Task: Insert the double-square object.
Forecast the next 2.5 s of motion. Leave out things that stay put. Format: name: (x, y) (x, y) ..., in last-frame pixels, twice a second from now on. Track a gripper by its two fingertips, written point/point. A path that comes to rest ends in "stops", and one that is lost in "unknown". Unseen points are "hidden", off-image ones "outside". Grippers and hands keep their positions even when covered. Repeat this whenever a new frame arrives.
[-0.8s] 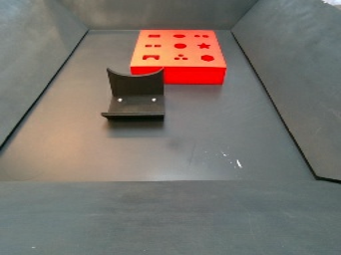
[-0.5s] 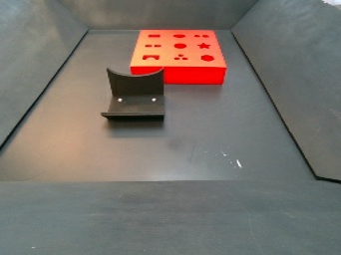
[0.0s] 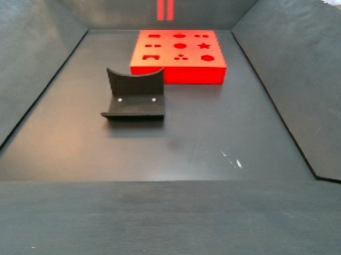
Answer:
red double-square peg: (165, 0) (155, 12) (151, 19) (149, 26) (150, 34) (150, 41)
robot gripper: outside outside outside (137, 11)/(157, 11) (139, 20)/(158, 20) (140, 28)/(158, 28)

